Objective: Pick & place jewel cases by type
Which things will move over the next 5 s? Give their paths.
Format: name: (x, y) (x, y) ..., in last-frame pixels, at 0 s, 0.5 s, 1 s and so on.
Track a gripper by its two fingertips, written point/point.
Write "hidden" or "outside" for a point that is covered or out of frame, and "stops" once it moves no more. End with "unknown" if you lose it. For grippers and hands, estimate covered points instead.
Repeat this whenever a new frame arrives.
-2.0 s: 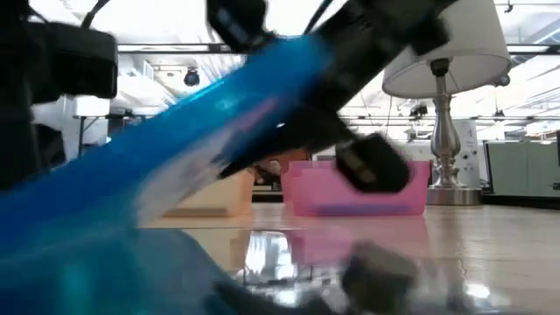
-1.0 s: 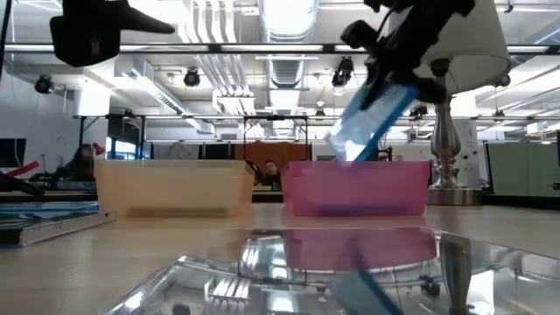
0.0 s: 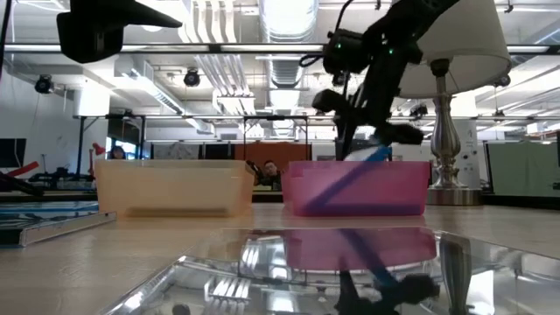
blue plastic disc case: (343, 178) (345, 193) (347, 202) stops
clear jewel case with black tray: (350, 282) (350, 282) (350, 282) (350, 282) (371, 270) (310, 247) (279, 236) (270, 232) stops
translucent orange bin: (174, 188) (174, 188) (174, 188) (174, 188) (174, 188) (174, 188) (174, 188) (174, 188) (188, 188) (211, 170) (217, 169)
robot's left gripper: (181, 16)/outside (145, 37)/outside (79, 117)/(75, 63) (38, 139)/(26, 91) outside outside (163, 155)/(185, 137) (175, 210)/(197, 201) (178, 217)/(189, 210) (170, 223)/(176, 211) (162, 219)/(167, 204)
robot's right gripper: (340, 166)/(358, 173) (347, 95)/(367, 109) (448, 93)/(459, 142) outside outside outside/(428, 312) (534, 243)/(515, 240) (490, 268)/(519, 281) (340, 238)/(397, 278) (322, 247)/(363, 277) (305, 231)/(338, 259)

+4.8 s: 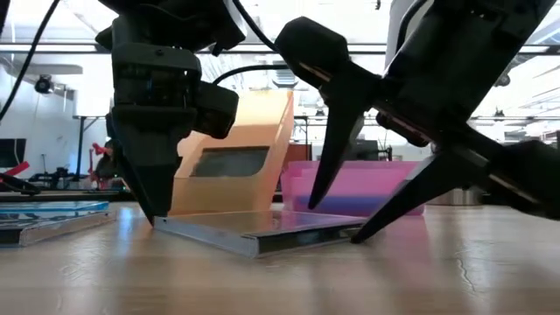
clear jewel case with black tray: (266, 231) (271, 225) (285, 213) (280, 208) (265, 214) (281, 241) (276, 247) (264, 248) (261, 249) (258, 249) (245, 245)
translucent orange bin: (226, 156) (204, 188) stops
robot's left gripper: (157, 227)/(162, 214) (192, 198)/(199, 184) (207, 176)/(217, 160) (183, 166)/(198, 137) (235, 102)/(266, 40) (152, 157)/(176, 115) (183, 129)/(217, 81) (140, 244)/(172, 217) (145, 254)/(172, 228) (150, 256)/(178, 228) (158, 251)/(186, 217)
robot's right gripper: (310, 236)/(344, 263) (307, 221)/(341, 251) (325, 217)/(361, 246) (336, 212)/(372, 242) (351, 223)/(389, 253) (399, 239)/(443, 269) (409, 243)/(453, 274) (349, 257)/(391, 288) (333, 180)/(367, 209) (354, 243)/(390, 261) (313, 181)/(349, 205)

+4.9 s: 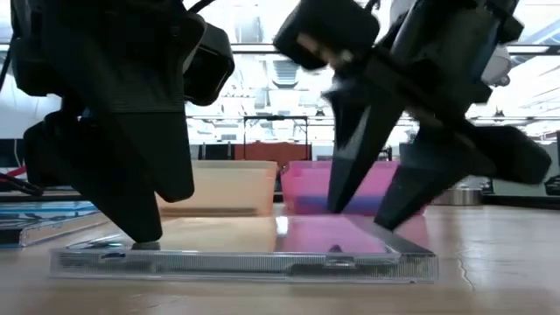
clear jewel case with black tray: (247, 250) (239, 224) (231, 197) (223, 171) (224, 176) (222, 175) (225, 172) (231, 170) (240, 175) (231, 164) (229, 156)
robot's left gripper: (159, 251)/(189, 216) (163, 246)/(192, 209) (185, 212)/(217, 154) (190, 207)/(223, 146) (195, 204)/(227, 144) (197, 192)/(222, 132) (227, 168)/(243, 111) (223, 164)/(232, 105) (223, 176)/(233, 134) (219, 179)/(227, 138) (210, 181)/(210, 149)
robot's right gripper: (327, 215)/(364, 234) (289, 141)/(324, 170) (243, 37)/(272, 78) (240, 35)/(268, 75) (237, 49)/(266, 88) (231, 37)/(260, 78) (226, 21)/(254, 65) (226, 13)/(254, 57) (262, 61)/(286, 93) (243, 31)/(264, 66) (244, 30)/(264, 60)

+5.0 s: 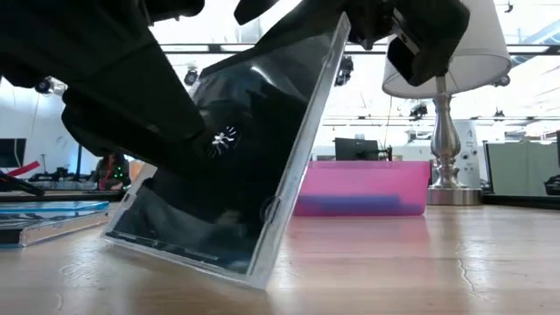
clear jewel case with black tray: (229, 156) (229, 146) (228, 137) (263, 157) (353, 222) (375, 247) (350, 247) (286, 249) (226, 249) (229, 248) (237, 247)
robot's left gripper: (210, 181)/(210, 149) (209, 178)/(205, 163) (194, 176)/(189, 162) (187, 181)/(183, 167) (189, 180)/(186, 164) (187, 198)/(178, 177) (214, 216)/(211, 190) (162, 268)/(144, 255) (160, 181)/(145, 160) (130, 240)/(108, 236) (121, 271)/(94, 272)
robot's right gripper: (244, 30)/(264, 60) outside/(242, 18) outside/(224, 24) outside/(230, 7) (345, 65)/(370, 87) (463, 209)/(505, 232) (458, 299)/outside (388, 239)/(435, 280) (398, 250)/(446, 292) (368, 247)/(412, 285) (327, 255)/(369, 296)

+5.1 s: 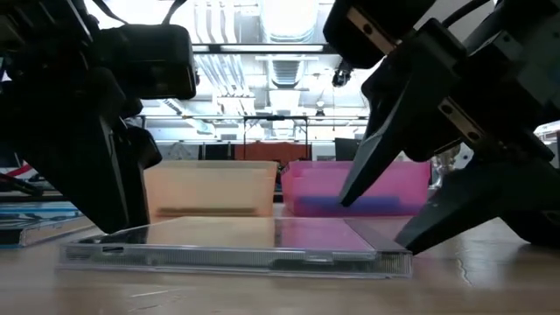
clear jewel case with black tray: (238, 247) (209, 200) (181, 154) (174, 139) (173, 133) (166, 178) (166, 235) (168, 237) (169, 241) (170, 244) (166, 216)
robot's left gripper: (120, 276)/(92, 279) (121, 282)/(93, 285) (123, 281)/(96, 283) (130, 276)/(108, 274) (132, 271)/(110, 268) (164, 122)/(161, 90) (89, 197)/(77, 171) (75, 248)/(55, 227) (71, 292)/(49, 282) outside outside
robot's right gripper: (320, 231)/(360, 273) (284, 104)/(314, 150) (249, 45)/(275, 96) (222, 34)/(243, 79) outside/(223, 45) (202, 9)/(221, 58) (268, 184)/(301, 214) (281, 212)/(321, 237) (256, 242)/(298, 270) (246, 192)/(286, 234) (256, 133)/(286, 174)

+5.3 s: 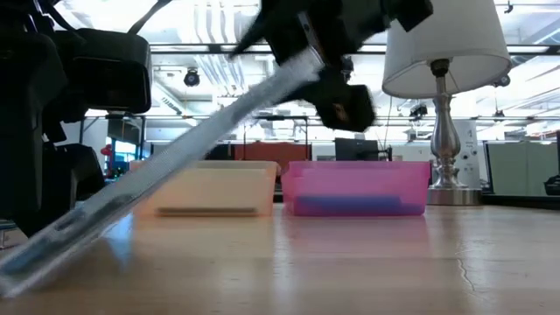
clear jewel case with black tray: (159, 171) (181, 153) (202, 137) (221, 140) (232, 146) (241, 157) (259, 107) (256, 105) (227, 151) (210, 160) (198, 169)
robot's left gripper: outside outside (134, 281)/(127, 267) (132, 282)/(125, 269) (135, 280)/(133, 265) (144, 237)/(146, 218) (147, 58)/(154, 28) outside outside stops
robot's right gripper: (228, 70)/(253, 116) (216, 63)/(241, 110) (204, 45)/(228, 97) (211, 69)/(239, 120) (262, 111)/(284, 142) (283, 139)/(286, 141) (307, 86)/(308, 88) (278, 87)/(279, 89) (242, 128)/(243, 130) (215, 134)/(226, 147) (157, 120)/(186, 145)

